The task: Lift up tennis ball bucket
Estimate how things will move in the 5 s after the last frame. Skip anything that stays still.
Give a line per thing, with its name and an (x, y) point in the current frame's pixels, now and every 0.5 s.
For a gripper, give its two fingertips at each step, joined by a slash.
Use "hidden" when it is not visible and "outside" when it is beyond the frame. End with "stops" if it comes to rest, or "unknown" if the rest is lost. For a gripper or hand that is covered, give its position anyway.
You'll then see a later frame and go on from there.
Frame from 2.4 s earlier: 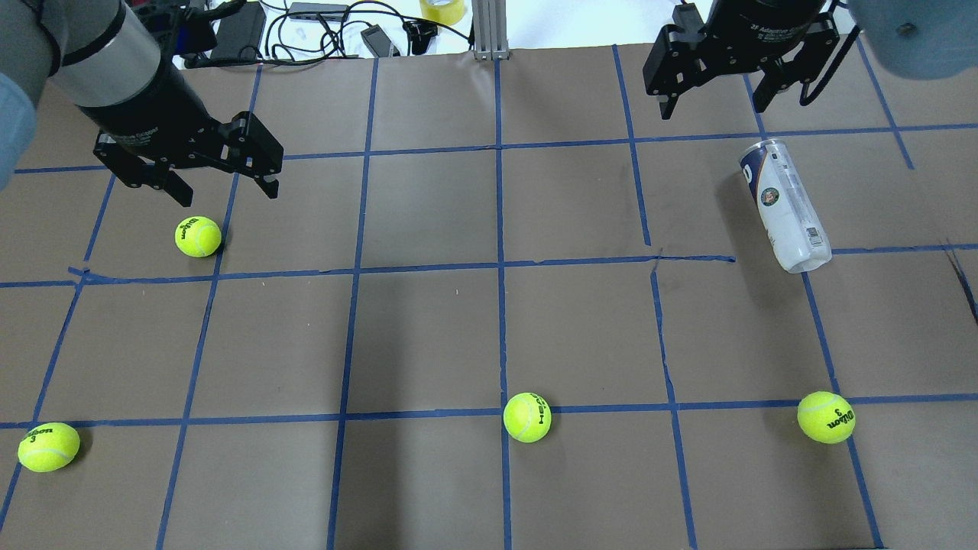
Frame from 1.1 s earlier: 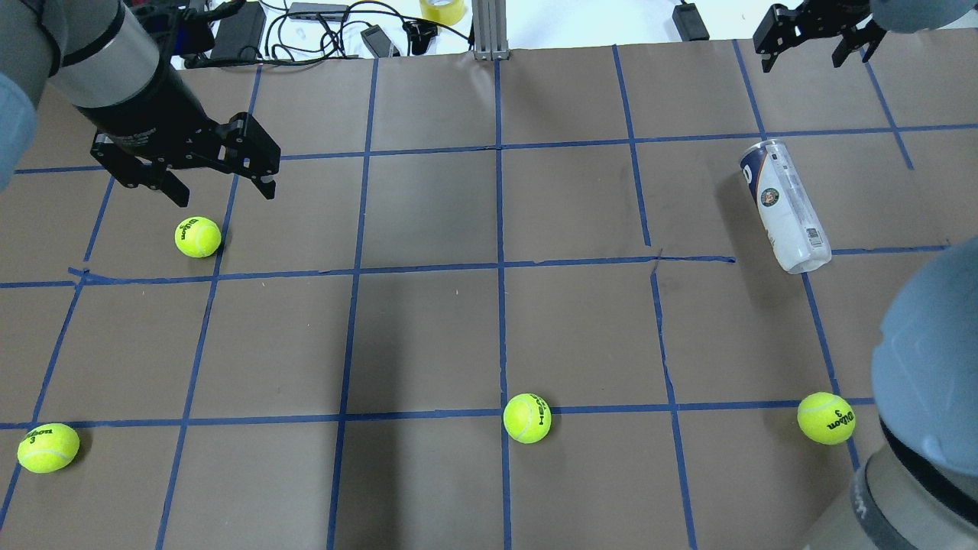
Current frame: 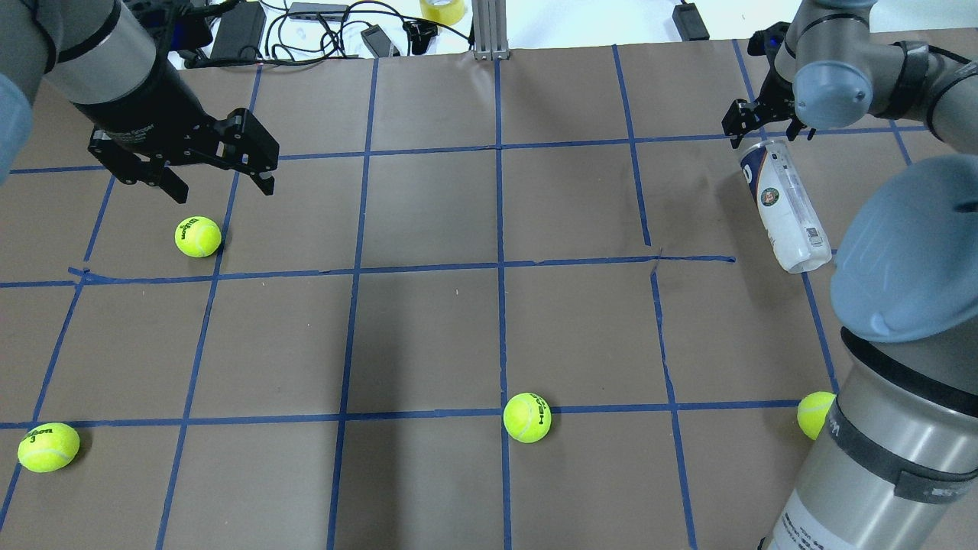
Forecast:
white and navy tennis ball can: (785, 206) (786, 206) (787, 205) (777, 187) (708, 166) (586, 175) (511, 193) (475, 218) (465, 217) stops
robot's left gripper: (189, 196)/(268, 188) (186, 195)/(266, 187) (187, 195)/(266, 187) (185, 193)/(265, 185) (181, 189)/(261, 180) (119, 171)/(202, 160) (80, 163)/(164, 154) (72, 162)/(156, 153) (72, 162)/(156, 152) (75, 164)/(158, 154) (79, 169)/(161, 158)
robot's right gripper: (737, 142)/(789, 135) (737, 156)/(788, 149) (741, 159)/(788, 152) (736, 142)/(779, 137) (656, 114)/(698, 98) (510, 152)/(538, 114) (438, 206)/(446, 160) (408, 239)/(411, 194) (400, 238)/(401, 186) (433, 175)/(443, 119) (583, 108)/(612, 62)

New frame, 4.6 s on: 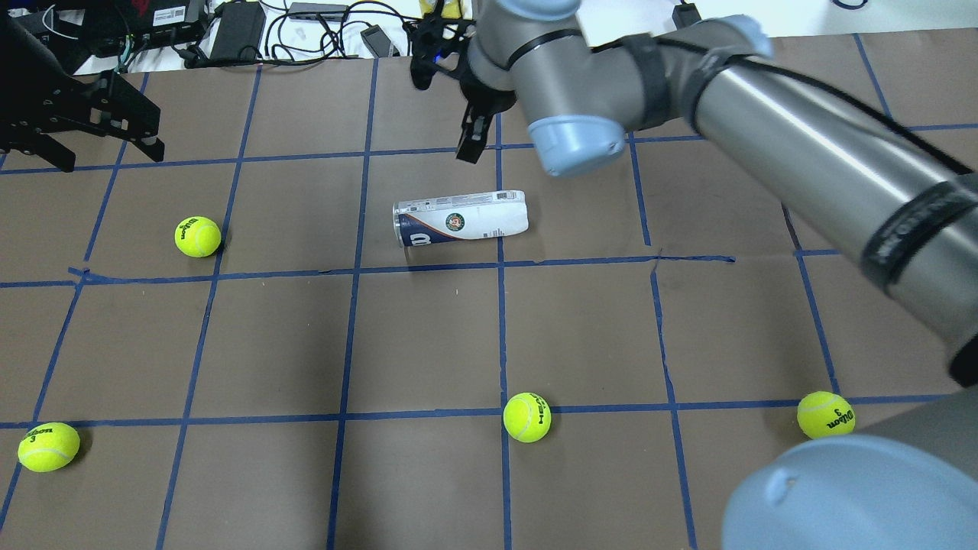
white and navy tennis ball can: (462, 217) (462, 217) (462, 217) (462, 217) (462, 217) (462, 217) (463, 217) (446, 186) (411, 133) (384, 125) (398, 154)
robot's left gripper: (75, 164)/(158, 154) (84, 173)/(166, 163) (179, 207)/(241, 193) (271, 203)/(315, 179) (329, 202)/(361, 175) (374, 214)/(405, 189) (409, 223)/(437, 201) (417, 188)/(422, 184) (405, 109)/(408, 107) (393, 101)/(396, 101) (410, 142)/(413, 143)
robot's right gripper: (464, 152)/(478, 97) (615, 106)/(648, 62) (692, 95)/(761, 69) (701, 92)/(789, 99) (682, 111)/(774, 114) (694, 111)/(785, 115) (707, 108)/(800, 112) stops

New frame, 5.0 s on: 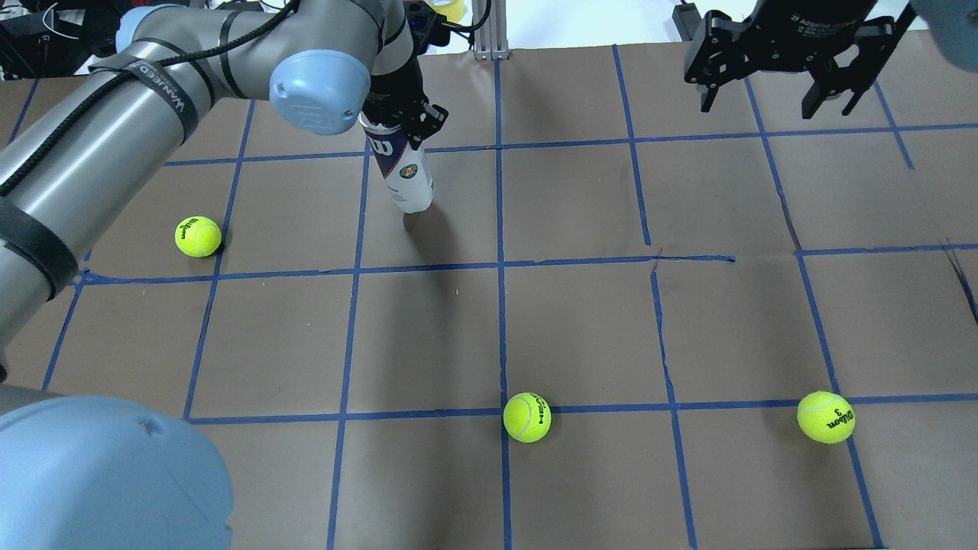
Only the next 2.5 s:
robot's left gripper: (411, 144)/(414, 145) (417, 165)/(424, 168) (390, 139)/(433, 152) (285, 77)/(357, 87) (174, 113)/(252, 111) (137, 153)/(216, 142)

